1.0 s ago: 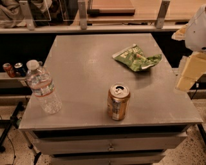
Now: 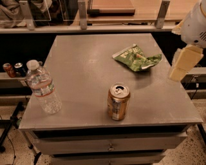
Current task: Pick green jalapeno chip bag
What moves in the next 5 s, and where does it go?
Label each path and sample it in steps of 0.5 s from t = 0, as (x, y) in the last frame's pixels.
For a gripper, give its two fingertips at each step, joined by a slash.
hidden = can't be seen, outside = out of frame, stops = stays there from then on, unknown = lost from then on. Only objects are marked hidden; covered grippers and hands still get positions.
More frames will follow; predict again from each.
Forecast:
green jalapeno chip bag: (137, 59) (137, 59) (137, 59) (137, 59) (137, 59) (137, 59) (137, 59) (137, 59) (137, 59) (139, 56) (141, 53)
robot gripper with yellow fingers: (173, 82)/(172, 66) (164, 76)/(165, 62) (154, 73)/(156, 62) (148, 70)/(150, 60) (142, 66)/(144, 57) (132, 63)/(135, 54) (125, 62)/(128, 54) (123, 64)/(127, 55) (125, 66)/(129, 57) (129, 62)/(132, 55) (133, 59)/(135, 53)

